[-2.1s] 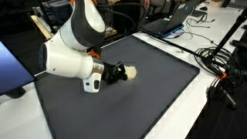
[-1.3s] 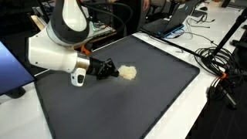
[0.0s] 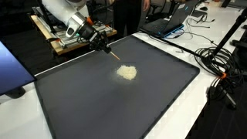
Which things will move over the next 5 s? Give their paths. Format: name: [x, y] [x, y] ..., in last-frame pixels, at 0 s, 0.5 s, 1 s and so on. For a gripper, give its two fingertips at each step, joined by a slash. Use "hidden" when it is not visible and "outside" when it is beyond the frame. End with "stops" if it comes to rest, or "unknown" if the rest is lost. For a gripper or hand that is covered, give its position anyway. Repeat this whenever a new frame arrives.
thin wooden stick: [114, 55] [113, 53] [111, 52] [111, 50] [123, 46] [132, 49] [135, 58] [135, 66] [133, 73] stops
gripper: [109, 53]/[110, 51] [106, 47]/[108, 46] [104, 48]/[106, 47] [108, 45]/[110, 44] [124, 37]/[125, 37] [133, 43]/[133, 43] [135, 54]/[136, 53] [136, 63]/[136, 62] [134, 69]/[135, 68] stops

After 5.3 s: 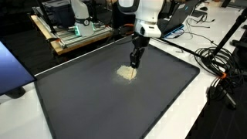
thin wooden stick: [133, 72] [132, 70] [132, 68] [131, 69] [131, 70] [131, 70] [131, 70] [132, 70] [132, 69] [133, 65] [136, 61]
gripper: [134, 68]/[134, 67] [133, 64]/[134, 64] [132, 65]/[133, 64] [131, 66]/[132, 65] [131, 67]/[132, 66] [132, 67]/[132, 66] [132, 67]/[132, 66] [132, 67]/[133, 66] [132, 65]/[133, 65] [133, 60]/[133, 59] [139, 53]/[139, 53]

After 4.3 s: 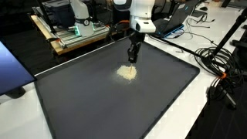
thin wooden stick: [132, 67] [135, 63] [138, 59] [141, 55] [143, 54] [145, 56] [145, 61] [148, 63] [149, 68] [145, 71] [140, 73]
gripper: [132, 63]/[133, 62] [136, 56]/[137, 56] [141, 51]/[141, 51] [143, 50]/[143, 50] [145, 49]/[145, 49] [148, 51]/[148, 52] [148, 57]/[148, 57] [152, 59]/[151, 59] [153, 63]/[153, 63] [148, 68]/[148, 67] [144, 69]/[144, 68]

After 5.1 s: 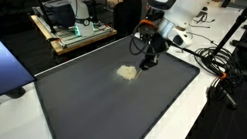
thin wooden stick: [139, 73] [136, 70] [135, 69] hidden hidden hidden hidden hidden [134, 81] [130, 76] [125, 66]
gripper: [142, 69]/[142, 68] [136, 68]/[136, 66] [136, 67]/[136, 65] [133, 70]/[133, 68] [130, 74]/[130, 71] [132, 75]/[132, 73] [132, 77]/[132, 75] [131, 81]/[131, 79] [130, 83]/[130, 80] [124, 76]/[125, 74] [120, 65]/[121, 63]

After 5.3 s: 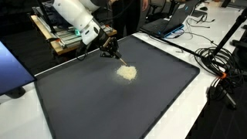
thin wooden stick: [122, 61] [120, 52] [119, 50] [116, 53] [117, 55] [128, 54] [135, 51] [134, 44] [135, 44] [136, 50] [137, 55]
gripper: [118, 59]/[119, 57] [116, 49]/[117, 48] [118, 44]/[119, 44] [113, 50]/[114, 50] [116, 51]/[116, 50] [128, 50]/[128, 50] [138, 45]/[137, 45] [137, 36]/[137, 36] [136, 35]/[136, 34] [138, 45]/[137, 45] [140, 52]/[140, 51]

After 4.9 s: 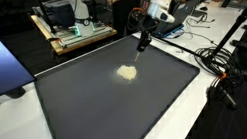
thin wooden stick: [137, 55] [136, 57] [135, 57] [134, 56] [135, 58] [135, 61] [135, 64] [134, 65] stops
gripper: [140, 51]/[140, 51] [140, 53]/[139, 52] [136, 52]/[135, 52] [137, 52]/[136, 52] [138, 53]/[137, 53] [138, 57]/[137, 56] [137, 60]/[136, 59] [137, 62]/[135, 61] stops

